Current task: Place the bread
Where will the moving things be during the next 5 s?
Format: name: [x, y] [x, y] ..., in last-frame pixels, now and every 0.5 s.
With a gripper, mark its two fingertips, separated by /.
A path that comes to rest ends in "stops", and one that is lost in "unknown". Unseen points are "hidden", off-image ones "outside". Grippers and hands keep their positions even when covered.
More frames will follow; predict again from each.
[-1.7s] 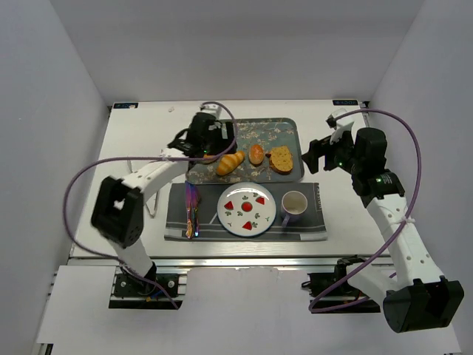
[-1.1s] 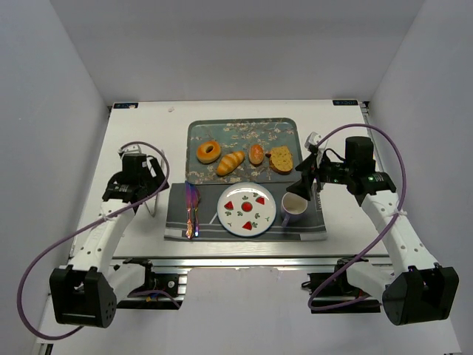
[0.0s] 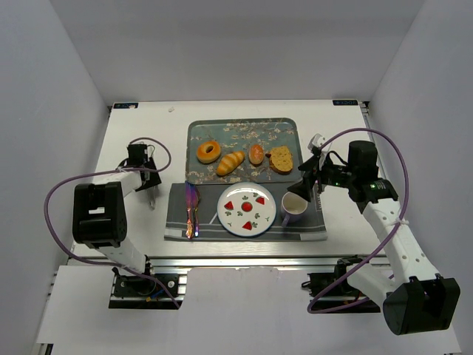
metal tongs: [151, 177] [164, 167] [177, 159] [187, 158] [188, 160] [192, 167] [201, 178] [212, 198] [218, 211] [218, 193] [218, 176]
bagel: [208, 152] [208, 152] [208, 152] [208, 152] [208, 152] [213, 154] [228, 163] [244, 186] [253, 208] stops
robot's left gripper: [145, 187]/[155, 183] [154, 173]/[157, 172] [175, 167]/[182, 163] [183, 167]/[192, 163] [182, 168]/[192, 164] [186, 171]/[190, 170] [186, 163]/[190, 161] [210, 212]/[214, 211] [211, 221]/[220, 221] [206, 203]/[217, 204] [203, 179]/[216, 185]

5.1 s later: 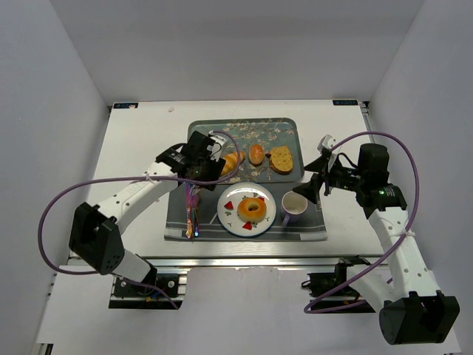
metal tongs: [217, 175] [216, 173] [212, 170] [210, 198] [211, 218] [212, 213] [214, 200] [223, 180] [237, 160] [240, 158] [229, 171]
striped croissant: [230, 163] [229, 163] [231, 151] [233, 179] [235, 203] [236, 202] [235, 204] stops
small oval bun: [256, 154] [256, 154] [256, 154] [256, 154] [256, 154] [256, 154] [256, 154] [256, 154] [255, 154] [255, 154] [254, 164]
robot's left gripper: [201, 179]/[215, 185] [201, 176]/[212, 182] [205, 175]/[209, 177] [205, 209]/[208, 209] [204, 225]/[214, 225] [202, 219]/[214, 219] [198, 210]/[211, 211] [218, 184]/[231, 183] [228, 164]/[241, 163] [234, 165]/[242, 164] [230, 167]/[235, 166]

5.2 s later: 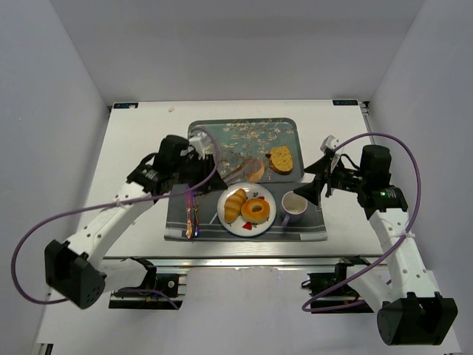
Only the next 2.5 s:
metal tongs: [224, 177] [225, 206] [225, 213] [221, 203] [206, 190] [177, 177]
small oval bun: [254, 169] [252, 201] [247, 221] [237, 222] stops
robot's left gripper: [222, 187]/[227, 187] [216, 222]/[223, 222] [214, 221]/[222, 221] [214, 216]/[220, 216] [209, 199]/[212, 199] [153, 191]/[161, 189]

